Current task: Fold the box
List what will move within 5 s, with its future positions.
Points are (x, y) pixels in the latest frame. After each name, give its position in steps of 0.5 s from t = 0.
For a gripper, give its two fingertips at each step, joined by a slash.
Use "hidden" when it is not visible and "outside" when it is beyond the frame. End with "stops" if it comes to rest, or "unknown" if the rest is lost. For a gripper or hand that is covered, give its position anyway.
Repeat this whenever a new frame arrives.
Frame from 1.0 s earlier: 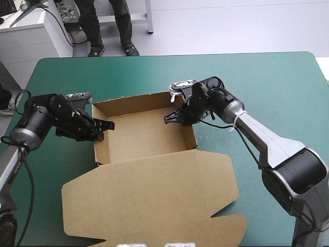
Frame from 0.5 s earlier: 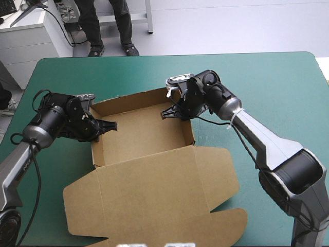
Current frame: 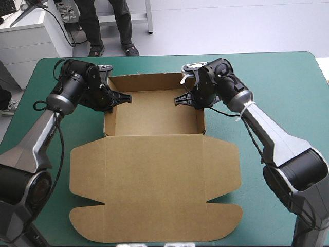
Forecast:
brown cardboard box: (155, 158) (169, 164) (170, 164) (170, 164) (170, 164) (170, 164) (169, 164) (168, 166) (170, 167) (193, 156) (234, 148)
left gripper: (108, 112)/(112, 112) (127, 119)/(130, 119) (127, 117)/(134, 118) (117, 116)/(134, 119) (91, 137)/(105, 139) (65, 158)/(76, 158) (59, 190)/(69, 190) (66, 202)/(75, 203) (69, 207)/(78, 208) stops
right gripper: (198, 109)/(202, 109) (211, 120)/(214, 120) (210, 121)/(216, 121) (206, 119)/(222, 118) (206, 117)/(223, 115) (206, 114)/(223, 113) (204, 118)/(220, 116) (206, 121)/(213, 120) (207, 122)/(211, 121) (232, 112)/(236, 112) outside

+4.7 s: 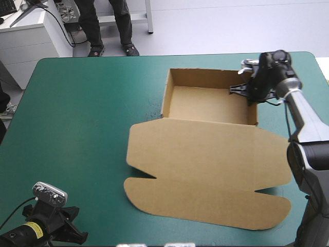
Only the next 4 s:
brown cardboard box: (208, 147) (251, 148) (286, 148) stops
left gripper: (69, 208)/(78, 209) (69, 208)/(78, 209) (69, 208)/(78, 209) (69, 208)/(78, 209) (69, 208)/(78, 209) (69, 206)/(78, 207) (70, 203)/(79, 203) (70, 197)/(80, 197) (70, 197)/(80, 197)
right gripper: (250, 105)/(253, 105) outside outside outside outside outside (279, 190)/(296, 189) (271, 199)/(289, 198) (268, 199)/(286, 198)

